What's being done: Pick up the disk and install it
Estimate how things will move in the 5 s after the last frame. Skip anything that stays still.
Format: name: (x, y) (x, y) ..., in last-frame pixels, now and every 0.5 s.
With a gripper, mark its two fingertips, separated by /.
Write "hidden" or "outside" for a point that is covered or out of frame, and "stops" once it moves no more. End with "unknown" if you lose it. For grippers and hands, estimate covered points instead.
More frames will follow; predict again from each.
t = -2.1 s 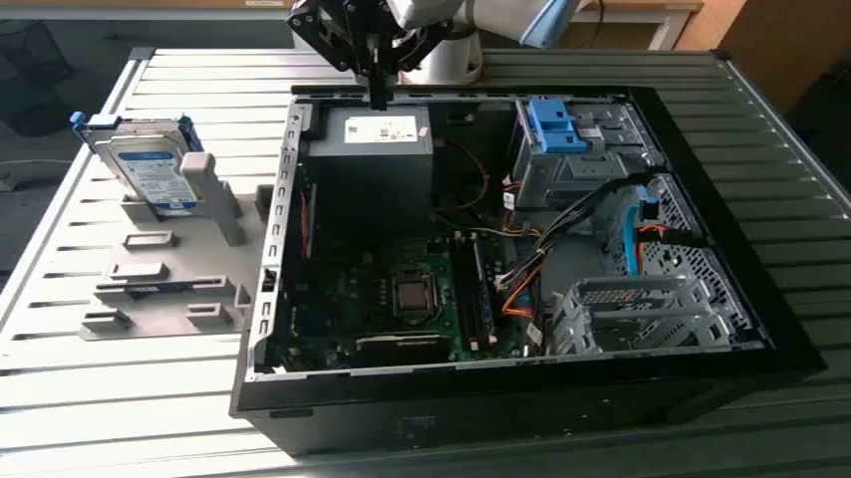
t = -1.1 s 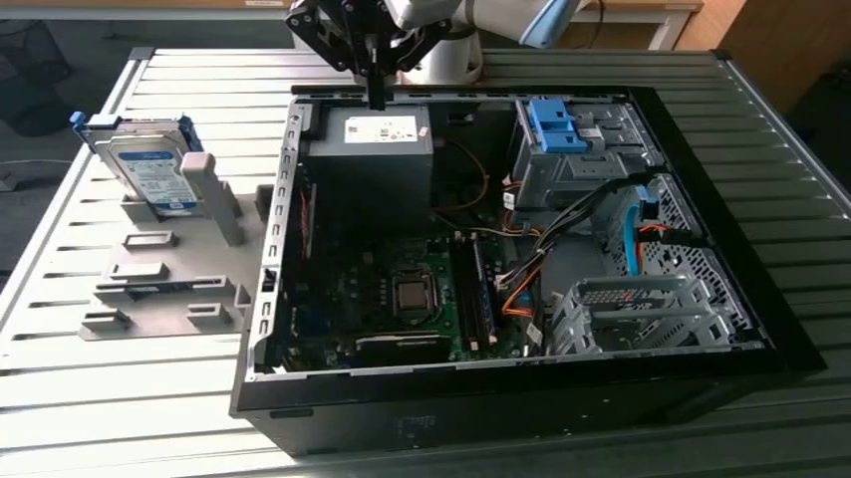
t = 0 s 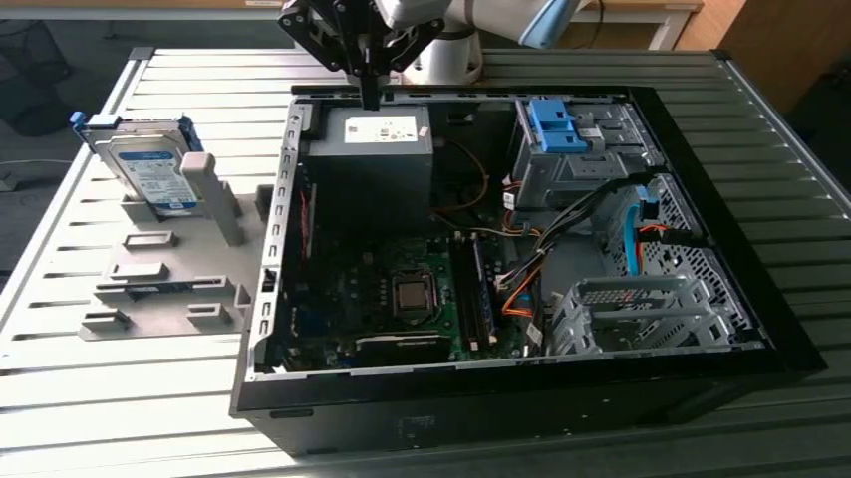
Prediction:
black robot gripper: (367, 109)/(375, 109) (366, 109)/(374, 109) (363, 109)/(371, 109) (359, 109)/(367, 109) (357, 109)/(365, 109) (356, 109)/(364, 109) (354, 109)/(362, 109) (351, 109)/(359, 109) (347, 110)/(355, 110) (343, 110)/(351, 110) (340, 110)/(348, 110)

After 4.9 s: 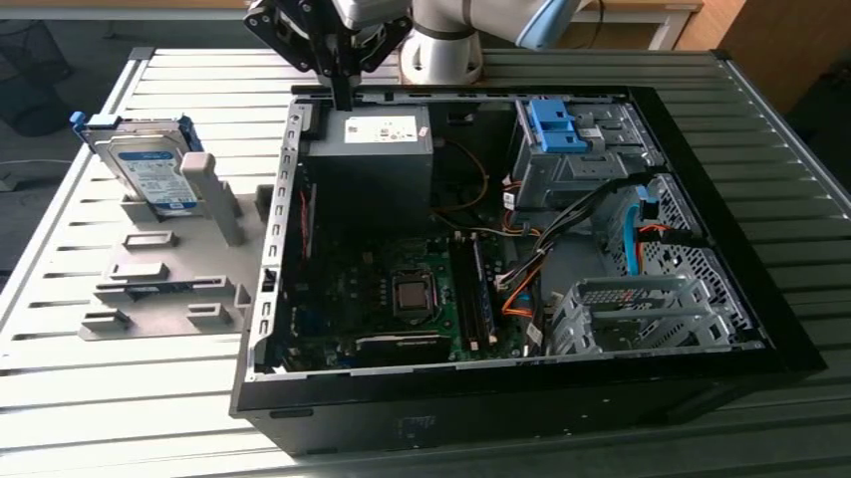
black robot gripper: (340, 110)/(348, 110) (337, 110)/(345, 110) (334, 110)/(342, 110) (330, 110)/(338, 110) (327, 110)/(335, 110) (324, 111)/(332, 111) (321, 111)/(329, 111) stops

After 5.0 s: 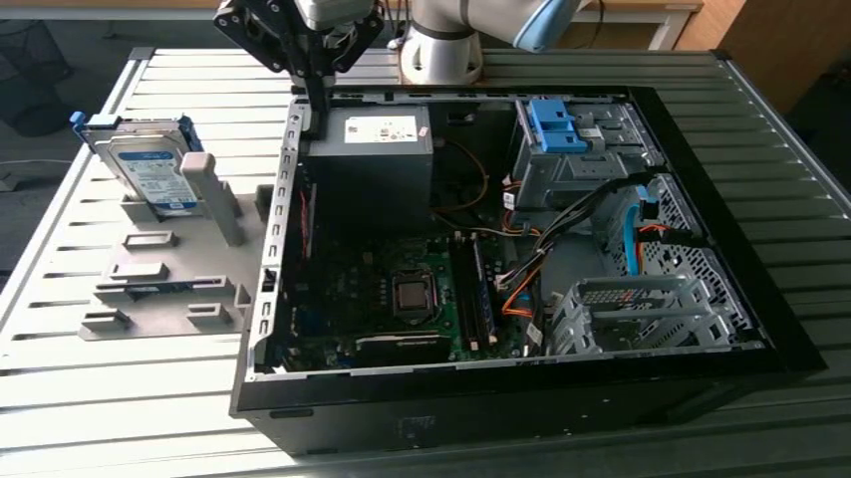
black robot gripper: (315, 112)/(323, 112) (312, 112)/(320, 112) (310, 112)/(318, 112) (308, 112)/(316, 112) (307, 112)/(315, 112) (305, 112)/(313, 112) (303, 112)/(311, 112) (301, 112)/(309, 112) (299, 112)/(307, 112) (296, 112)/(304, 112) (290, 111)/(298, 111)

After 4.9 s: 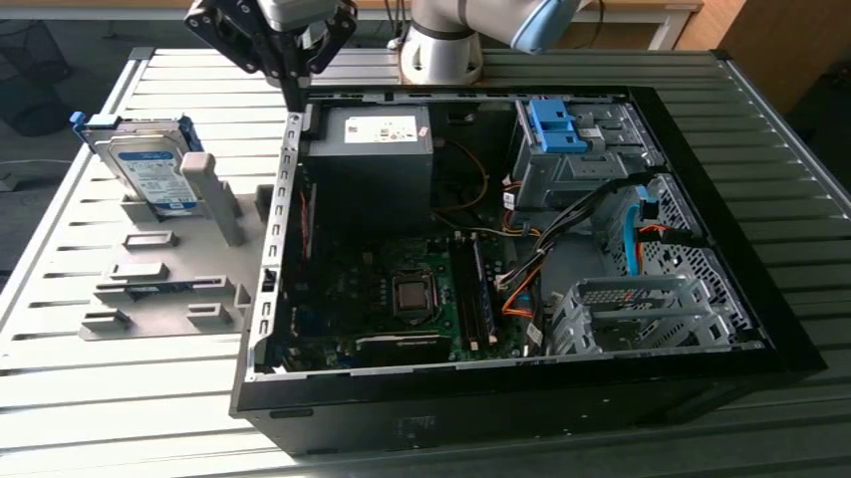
black robot gripper: (293, 112)/(300, 112) (281, 109)/(289, 109) (267, 106)/(275, 106) (263, 106)/(271, 106) (260, 106)/(268, 106) (256, 107)/(264, 107) (251, 108)/(259, 108) (246, 108)/(254, 108) (242, 108)/(250, 108) (238, 108)/(246, 108) (234, 108)/(242, 108)

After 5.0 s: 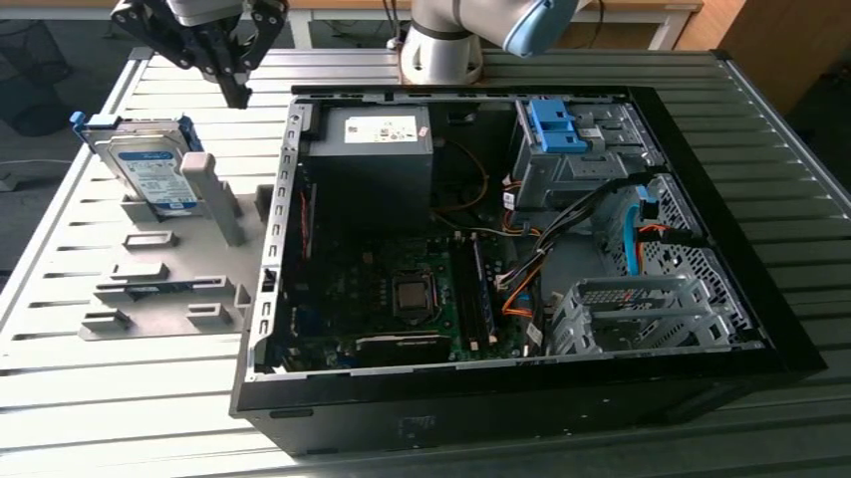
black robot gripper: (234, 108)/(242, 108) (230, 108)/(238, 108) (222, 107)/(230, 107) (215, 105)/(223, 105) (207, 104)/(215, 104) (207, 104)/(215, 104) (205, 104)/(213, 104) (197, 104)/(205, 104) (186, 102)/(194, 103) (173, 100)/(181, 101) (160, 98)/(168, 99)

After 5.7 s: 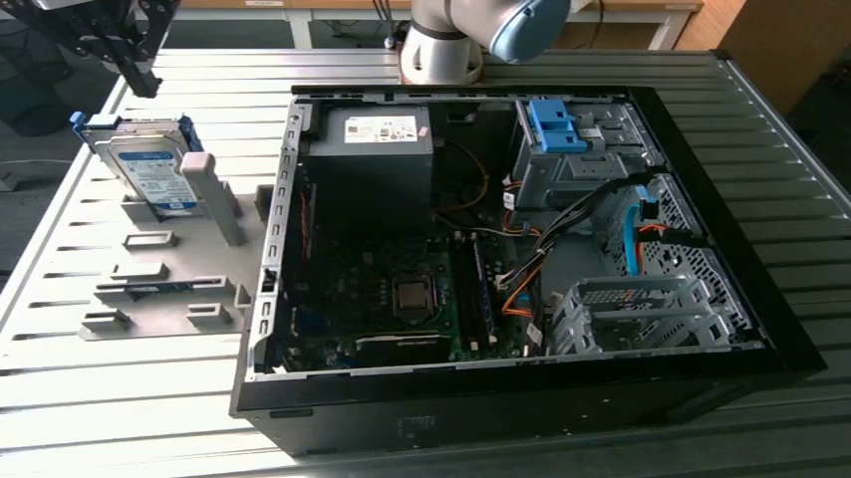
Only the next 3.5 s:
black robot gripper: (141, 96)/(150, 97) (128, 95)/(137, 96) (114, 94)/(124, 95) (101, 93)/(110, 94) (88, 92)/(97, 93) (83, 91)/(92, 92) (78, 90)/(87, 91) (73, 89)/(82, 90)

